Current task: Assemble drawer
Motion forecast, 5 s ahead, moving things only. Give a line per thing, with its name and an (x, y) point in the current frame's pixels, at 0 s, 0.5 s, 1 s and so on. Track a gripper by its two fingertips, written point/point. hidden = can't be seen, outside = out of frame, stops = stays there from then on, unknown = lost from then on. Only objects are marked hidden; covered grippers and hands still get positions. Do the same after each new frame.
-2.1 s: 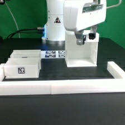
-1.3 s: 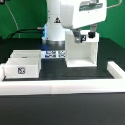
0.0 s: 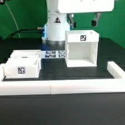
white drawer housing: (82, 48) (82, 48) (82, 48) (82, 48) (82, 48) (82, 48) (82, 48) (81, 49) (82, 54) (84, 59) (85, 61)
gripper: (76, 27)/(93, 26) (84, 27)/(102, 27) (86, 29)/(103, 29) (87, 33)/(104, 32) (88, 36)/(102, 35) (94, 35)/(96, 35) (95, 35)/(95, 35) (94, 36)/(95, 36) (95, 40)/(96, 40) (98, 43)/(99, 43) (101, 45)/(102, 45)

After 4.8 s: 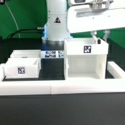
white drawer housing: (86, 61) (85, 61) (85, 60) (86, 59) (88, 58) (94, 57) (99, 56) (100, 58) (101, 61) (102, 62) (102, 63)
gripper: (100, 45)/(101, 45) (101, 45)/(102, 45) (102, 44)/(104, 44) (103, 44)/(105, 44) (106, 43)/(108, 43) (109, 43)/(110, 43) (111, 44)/(111, 44) (111, 46)/(112, 46) (114, 50)/(115, 50) (116, 51)/(116, 51) (116, 52)/(117, 53)

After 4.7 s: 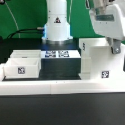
gripper: (115, 52)/(116, 52) (115, 52)/(117, 53) (112, 51)/(122, 55) (104, 39)/(118, 40) (98, 34)/(115, 32) (75, 35)/(97, 32) (54, 38)/(77, 34) (44, 42)/(66, 40) (29, 50)/(50, 49) (30, 51)/(51, 50) (31, 60)/(50, 58)

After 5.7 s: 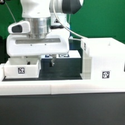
white drawer tray with knob: (22, 68) (22, 68) (22, 68) (23, 68) (28, 66) (36, 64) (41, 65) (46, 68) (51, 70) (59, 71) (59, 71)
gripper: (30, 68)/(49, 67) (29, 69)/(48, 68) (36, 69)/(41, 69) (38, 69)/(39, 69) (43, 67)/(44, 67) (51, 64)/(52, 64) (52, 64)/(53, 64) (54, 66)/(55, 66) (53, 67)/(53, 66) (54, 68)/(54, 67) (54, 68)/(54, 67)

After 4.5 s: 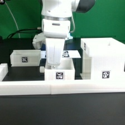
white drawer tray with knob: (59, 71) (59, 71) (65, 71) (68, 72) (71, 72) (73, 73) (75, 73) (79, 73) (80, 73) (80, 73) (79, 74)
gripper: (54, 68)/(54, 67) (54, 68)/(54, 67) (59, 69)/(59, 68) (59, 69)/(59, 68) (64, 70)/(64, 70) (65, 70)/(65, 70) (67, 70)/(67, 70) (71, 70)/(71, 70) (71, 70)/(70, 70) (71, 70)/(71, 70) (71, 70)/(70, 67)

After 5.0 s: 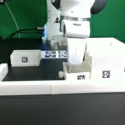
white drawer tray with knob: (79, 74) (79, 74) (79, 74) (79, 74) (79, 74) (81, 74) (83, 73) stops
gripper: (71, 70)/(70, 67) (66, 64)/(65, 58) (53, 63)/(53, 57) (43, 70)/(43, 63) (48, 74)/(47, 66) (60, 75)/(59, 66) (60, 75)/(62, 66) (60, 75)/(62, 66) (65, 76)/(64, 66) stops

